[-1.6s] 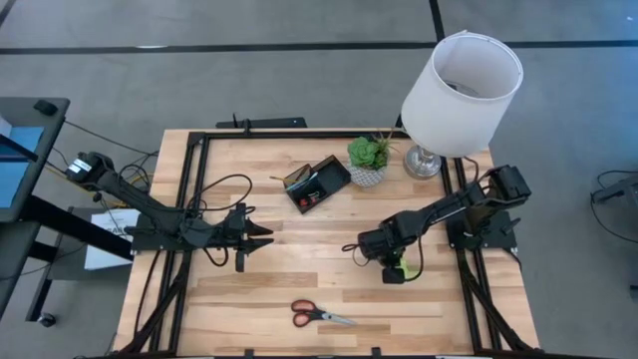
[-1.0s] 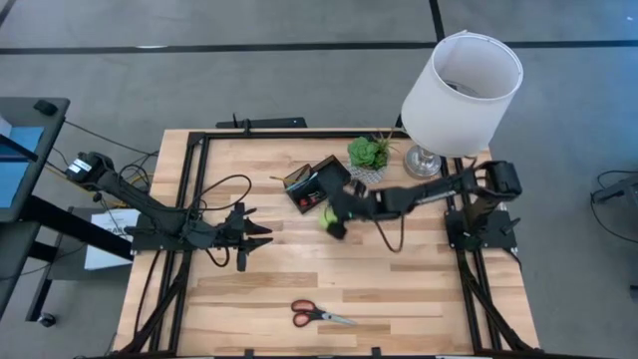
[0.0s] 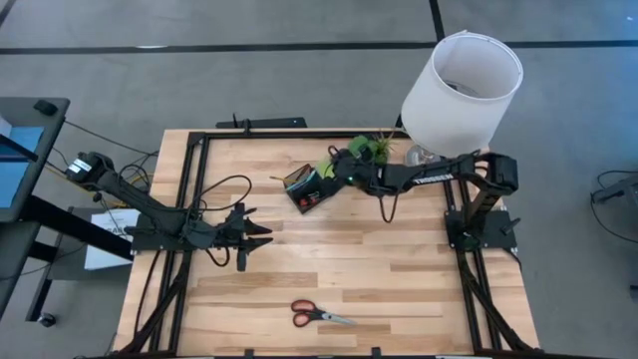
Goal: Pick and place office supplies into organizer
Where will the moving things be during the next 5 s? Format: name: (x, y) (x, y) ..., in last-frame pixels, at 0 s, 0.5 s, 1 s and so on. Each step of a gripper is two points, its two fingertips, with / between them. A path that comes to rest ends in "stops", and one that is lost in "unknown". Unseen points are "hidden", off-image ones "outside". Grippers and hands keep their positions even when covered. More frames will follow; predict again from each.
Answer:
robot's left gripper: (272, 232)/(273, 239) (272, 232)/(273, 239) (272, 232)/(273, 239) (272, 247)/(271, 254) (292, 288)/(291, 296) (305, 304)/(303, 312) (301, 293)/(300, 301) (299, 296)/(298, 303) stops
robot's right gripper: (332, 159)/(332, 159) (327, 160)/(331, 156) (320, 163)/(324, 160) (306, 218)/(306, 217) (332, 267)/(332, 267) (339, 284)/(339, 284) (339, 284)/(339, 284) (337, 278)/(337, 278) stops

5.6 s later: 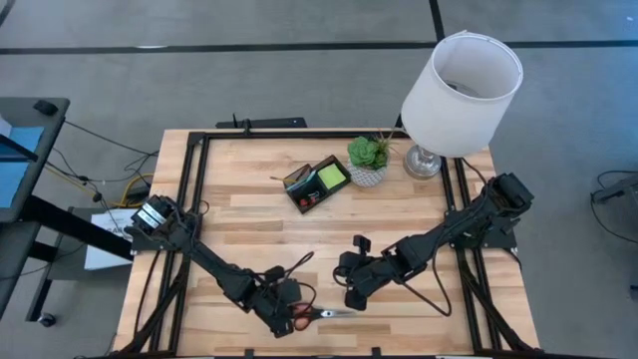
red-handled scissors: (317, 315) (317, 315) (316, 315) (312, 269) (307, 223) (303, 177) (301, 177) (303, 176) (301, 174) (293, 169) (286, 164)
robot's left gripper: (296, 300)/(297, 308) (294, 299)/(296, 306) (294, 298)/(296, 305) (293, 283)/(293, 283) (285, 203)/(285, 204) (272, 155)/(272, 155) (265, 155)/(264, 155) (272, 148)/(271, 150) (267, 145)/(266, 146) (262, 145)/(262, 145) (267, 139)/(266, 139)
robot's right gripper: (336, 273)/(336, 273) (336, 272)/(336, 272) (336, 271)/(336, 271) (335, 267)/(335, 267) (340, 274)/(340, 274) (350, 275)/(350, 274) (353, 272)/(353, 272) stops

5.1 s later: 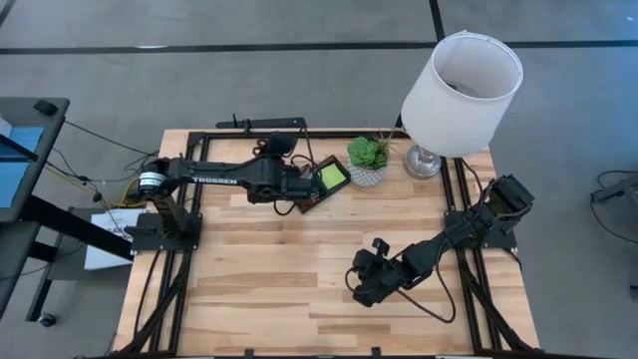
red-handled scissors: (284, 164) (282, 162) (262, 145) (266, 146) (278, 159) (283, 165) (289, 169) (291, 173) (290, 177) stops
robot's left gripper: (268, 140)/(267, 141) (268, 141)/(268, 142) (259, 127)/(259, 127) (272, 131)/(271, 131) (277, 144)/(276, 144) (287, 154)/(285, 156) (294, 156)/(288, 159) (301, 162)/(295, 165) (284, 132)/(286, 140) (247, 190)/(248, 201) (249, 218)/(247, 228)
robot's right gripper: (352, 270)/(353, 270) (352, 270)/(352, 270) (352, 270)/(353, 270) (352, 271)/(352, 270) (353, 274)/(353, 274) (352, 274)/(352, 274) (352, 274)/(352, 274) (352, 274)/(352, 274) (374, 254)/(374, 254) (392, 242)/(392, 241) (408, 238)/(408, 238)

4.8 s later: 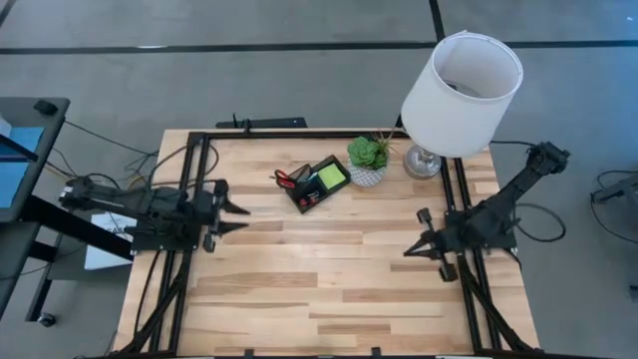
robot's left gripper: (251, 212)/(250, 222) (240, 215)/(238, 225) (240, 207)/(239, 217) (242, 211)/(241, 221) (241, 219)/(240, 229) stops
robot's right gripper: (402, 254)/(402, 254) (416, 227)/(416, 227) (408, 225)/(408, 225) (405, 222)/(405, 217) stops

